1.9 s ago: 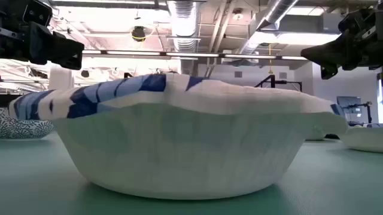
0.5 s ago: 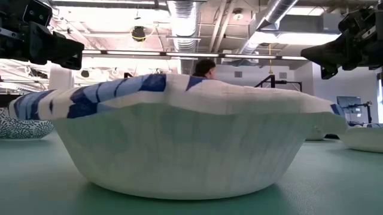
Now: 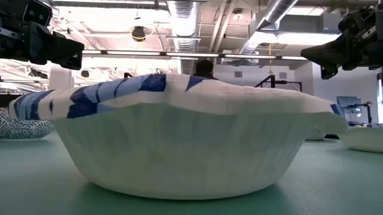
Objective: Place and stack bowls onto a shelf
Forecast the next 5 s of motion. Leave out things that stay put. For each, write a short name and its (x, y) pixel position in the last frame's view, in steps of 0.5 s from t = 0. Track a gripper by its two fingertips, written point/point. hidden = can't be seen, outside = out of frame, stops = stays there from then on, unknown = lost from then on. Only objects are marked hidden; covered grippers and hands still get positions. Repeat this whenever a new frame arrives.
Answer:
blue-rimmed paper bowl: (304, 130) (304, 130) (304, 130) (304, 130) (304, 130) (304, 130) (305, 130) (307, 130) (302, 116) (294, 103) (287, 90)
robot's left gripper: (81, 47)/(81, 47) (90, 49)/(90, 49) (97, 53)/(97, 53) (101, 64)/(101, 64) (102, 67)/(101, 64) (101, 69)/(102, 67) stops
robot's right gripper: (302, 55)/(301, 56) (301, 49)/(300, 50) (294, 67)/(294, 68) (292, 64)/(293, 65) (311, 100)/(315, 101) (325, 123)/(343, 123) (327, 132)/(341, 132) (335, 134)/(339, 134) (327, 112)/(330, 113) (318, 85)/(321, 85) (311, 85)/(313, 85)

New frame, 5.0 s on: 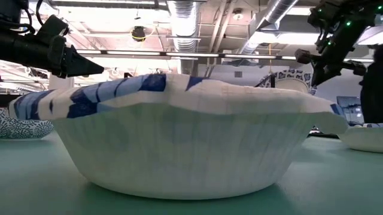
blue-rimmed paper bowl: (287, 90) (284, 97) (254, 44) (220, 79) (218, 93) hidden hidden hidden hidden hidden hidden
blue-rimmed paper bowl: (375, 138) (375, 138) (375, 138) (375, 138) (375, 138) (375, 138) (375, 138) (375, 138) (375, 138) (375, 138) (364, 136)
robot's right gripper: (311, 85)/(313, 85) (311, 92)/(313, 92) (273, 51)/(275, 53) (245, 80)/(246, 81) (240, 89)/(242, 89) (247, 90)/(250, 91) (220, 67)/(226, 69) (205, 100)/(210, 99) (250, 82)/(254, 83) (322, 101)/(327, 103) (340, 129)/(351, 127)

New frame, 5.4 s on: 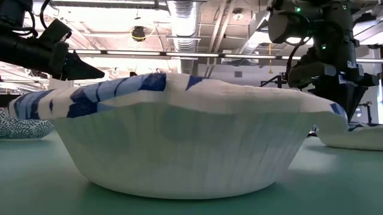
blue-rimmed paper bowl: (355, 135) (332, 107) (235, 58) hidden hidden hidden hidden hidden hidden hidden hidden
robot's left gripper: (101, 75)/(103, 75) (101, 75)/(103, 75) (101, 76)/(102, 75) (100, 76)/(102, 76) (100, 77)/(102, 77) (100, 77)/(102, 77) (104, 66)/(104, 63) (108, 59)/(107, 56) (111, 69)/(111, 68) stops
robot's right gripper: (341, 128)/(344, 128) (304, 76)/(304, 76) (229, 39)/(229, 39) (225, 74)/(225, 74) (227, 91)/(231, 90) (262, 64)/(266, 66) outside outside outside outside outside

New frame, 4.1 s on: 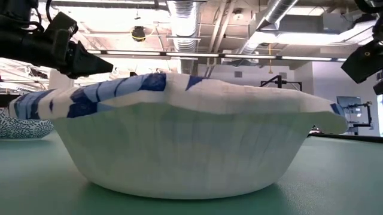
blue-rimmed paper bowl: hidden hidden hidden (346, 132) (265, 97) (211, 68) (202, 56) (206, 55) (221, 72) (231, 87) (234, 91)
robot's left gripper: (111, 69)/(111, 67) (111, 70)/(111, 68) (111, 70)/(111, 68) (111, 71)/(111, 69) (113, 71)/(112, 67) (121, 63)/(119, 60) (163, 48)/(169, 49) (178, 55)/(184, 56) (159, 34)/(162, 34) (158, 38)/(160, 37) (157, 38)/(160, 38)
robot's right gripper: outside outside outside (316, 116)/(316, 116) (248, 77)/(249, 77) (229, 46)/(230, 46) (221, 41)/(223, 41) (219, 35)/(221, 35) (232, 59)/(232, 59) (243, 74)/(244, 74) (238, 77)/(240, 77)

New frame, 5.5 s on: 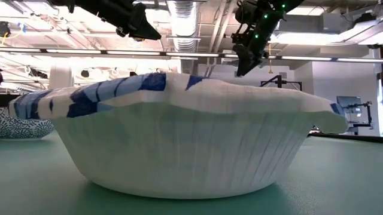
blue-rimmed paper bowl: (179, 135) (179, 135) (179, 135) (179, 135) (179, 135) (179, 135) (179, 135) (179, 135) (171, 134) (185, 135) (214, 136)
robot's left gripper: (157, 38)/(160, 38) (157, 37)/(160, 37) (156, 39)/(159, 39) (156, 39)/(158, 39) (155, 41)/(158, 41) (154, 47)/(156, 47) (160, 41)/(159, 41) (160, 26)/(154, 24) (159, 29)/(153, 26) (158, 33)/(152, 30) (162, 25)/(156, 21)
robot's right gripper: (237, 75)/(242, 75) (226, 78)/(228, 79) (224, 113)/(226, 112) (224, 111)/(226, 112) (221, 105)/(223, 105) (211, 73)/(212, 74) (218, 76)/(220, 78) (242, 111)/(247, 125) (245, 104)/(248, 124) (241, 110)/(244, 131) (251, 126)/(252, 130)

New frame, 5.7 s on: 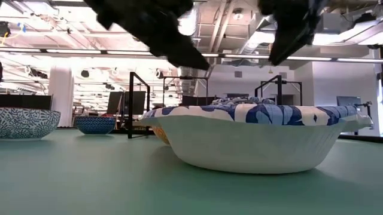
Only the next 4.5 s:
blue-rimmed paper bowl: (253, 137) (253, 137) (247, 137) (238, 131) (233, 98) (226, 54) (218, 64) (216, 69) (216, 72) (211, 77)
robot's left gripper: (211, 67)/(206, 61) (241, 100)/(235, 96) (246, 124)/(243, 124) (239, 125)/(238, 125) (238, 60)/(238, 60) (212, 35)/(212, 35) (203, 45)/(203, 45) stops
robot's right gripper: (272, 61)/(275, 65) (279, 54)/(282, 58) (278, 56)/(282, 60) (278, 57)/(282, 61) (278, 51)/(281, 54) (255, 36)/(261, 42) (243, 28)/(250, 31) (230, 34)/(237, 37) (220, 42)/(226, 45) (217, 38)/(221, 37)

